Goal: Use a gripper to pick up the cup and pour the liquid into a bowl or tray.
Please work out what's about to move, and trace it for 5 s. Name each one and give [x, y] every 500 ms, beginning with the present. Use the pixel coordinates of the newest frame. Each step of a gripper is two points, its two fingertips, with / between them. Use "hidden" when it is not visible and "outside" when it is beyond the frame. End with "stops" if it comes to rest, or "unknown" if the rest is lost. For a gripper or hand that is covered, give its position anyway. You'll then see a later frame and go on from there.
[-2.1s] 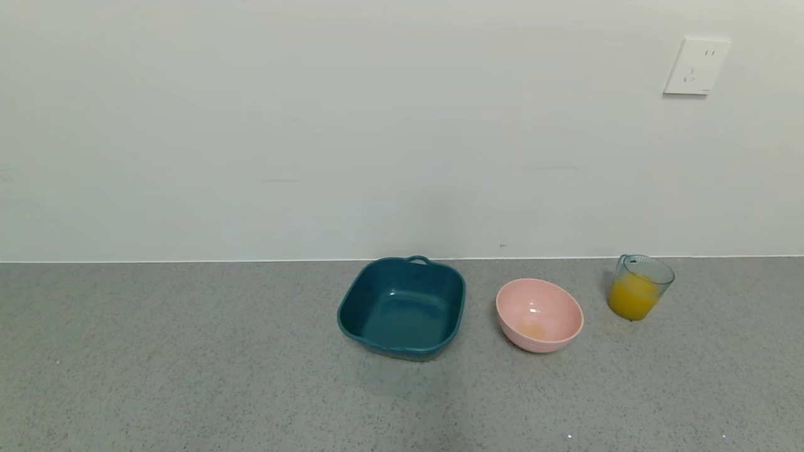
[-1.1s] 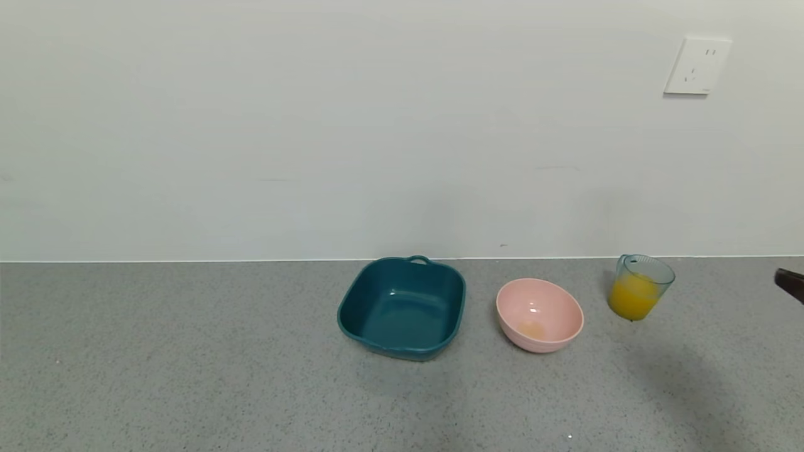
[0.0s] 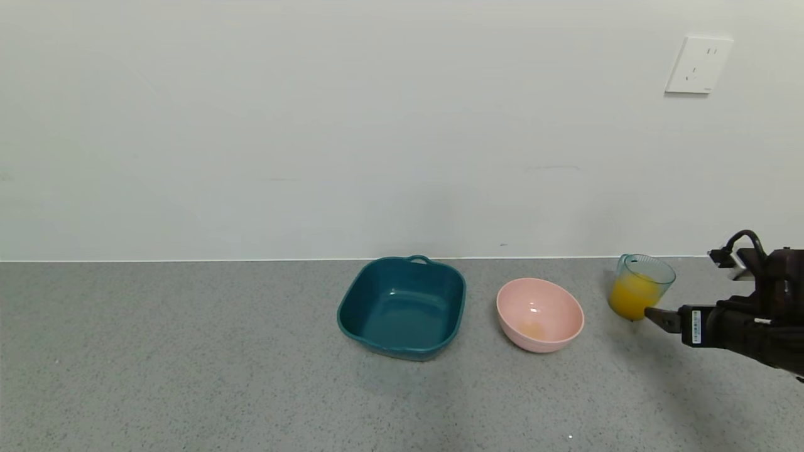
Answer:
robot's right gripper: [654, 312]/[716, 314] [634, 311]/[690, 314] [624, 304]/[677, 309] [618, 299]/[668, 304] [613, 294]/[663, 300] [610, 293]/[658, 299] [609, 288]/[656, 294] [608, 286]/[655, 292] [607, 285]/[654, 291] [613, 287]/[650, 292] [614, 287]/[651, 291]

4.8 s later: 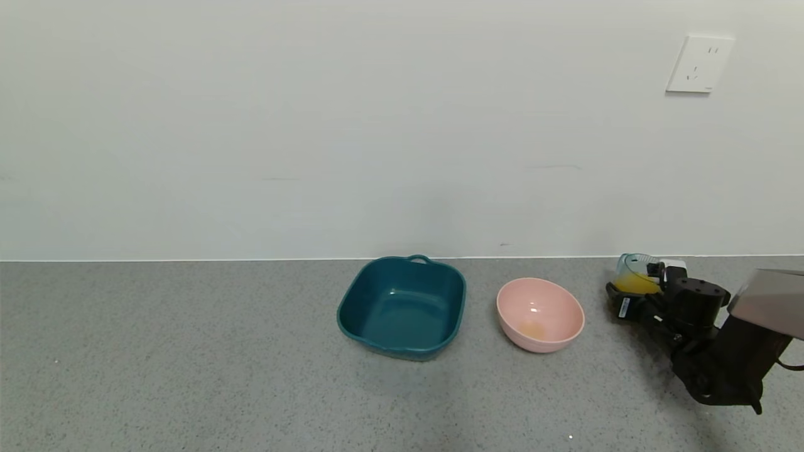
translucent blue cup: [638, 286] [640, 282] [647, 262] [648, 242] [640, 232] [629, 232] [614, 237] [605, 242] [595, 248] [587, 254] [583, 259]
robot's right gripper: [613, 287]/[650, 292] [615, 284]/[652, 289] [621, 268]/[660, 271] [622, 250]/[663, 249] [616, 243]/[659, 236] [606, 245]/[647, 233] [593, 252]/[632, 234] [581, 257]/[618, 235] [578, 262]/[612, 238] [575, 271]/[606, 245] [575, 277]/[603, 249]

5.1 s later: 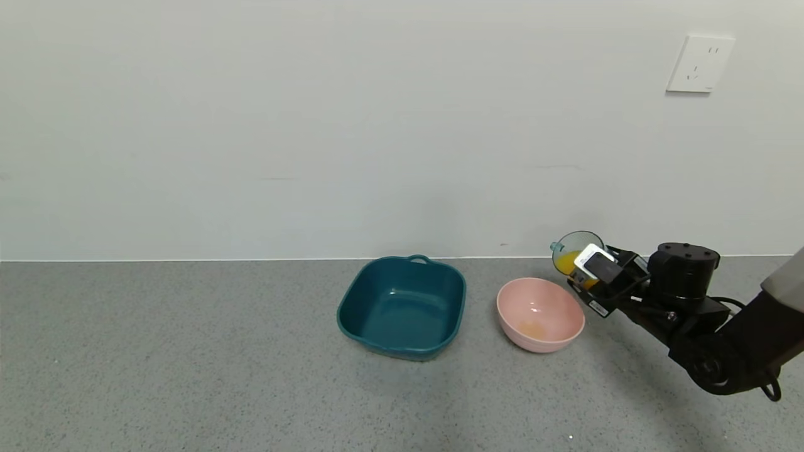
robot's right gripper: [575, 278]/[603, 250] [578, 285]/[603, 254] [579, 289]/[600, 256] [580, 289]/[599, 255] [582, 286]/[599, 251] [582, 285]/[598, 249] [583, 284]/[597, 247] [583, 280]/[594, 243] [583, 278]/[590, 241] [581, 276]/[586, 240] [580, 272]/[581, 236]

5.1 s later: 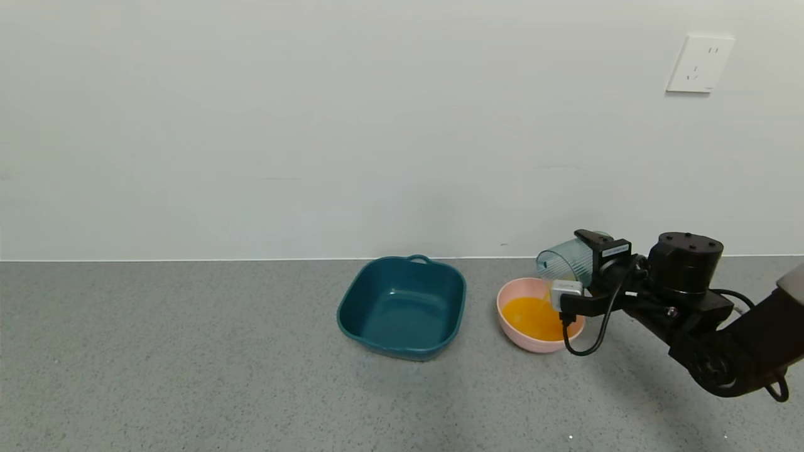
translucent blue cup: [570, 265] [570, 263] [570, 262] [569, 262] [573, 259] [573, 249] [585, 232] [611, 220] [644, 219] [669, 223] [677, 232]
robot's right gripper: [581, 271]/[580, 235] [581, 266]/[578, 231] [581, 266]/[577, 231] [580, 266]/[576, 231] [582, 266]/[583, 230] [576, 265]/[591, 228] [577, 257]/[609, 225] [593, 241]/[638, 219] [614, 236]/[663, 229] [635, 231]/[680, 234] [645, 238]/[689, 243]

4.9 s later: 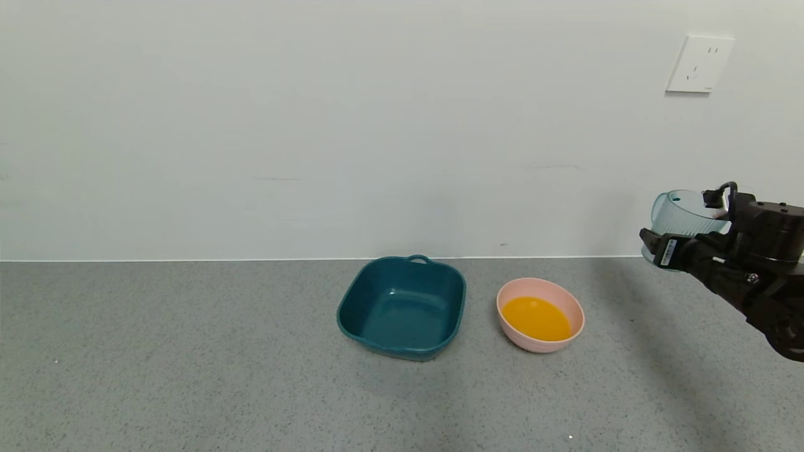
translucent blue cup: [682, 227] [663, 244] [640, 267] [627, 278] stops
robot's right gripper: [646, 234]/[690, 240] [633, 249]/[675, 254] [611, 274]/[649, 277] [603, 280]/[640, 284] [601, 281]/[638, 284] [599, 282]/[638, 285] [598, 282]/[641, 286] [608, 284]/[655, 285] [641, 277]/[697, 279] [691, 282]/[762, 282] [784, 361]/outside

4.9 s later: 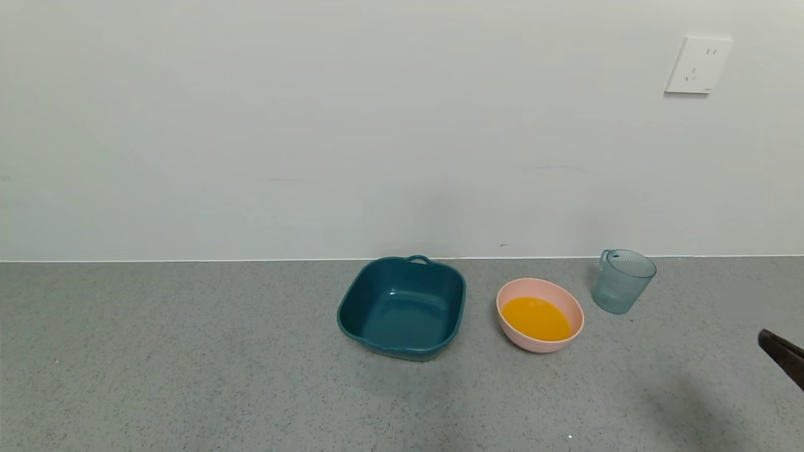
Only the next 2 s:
robot's right gripper: [771, 343]/outside outside outside outside outside

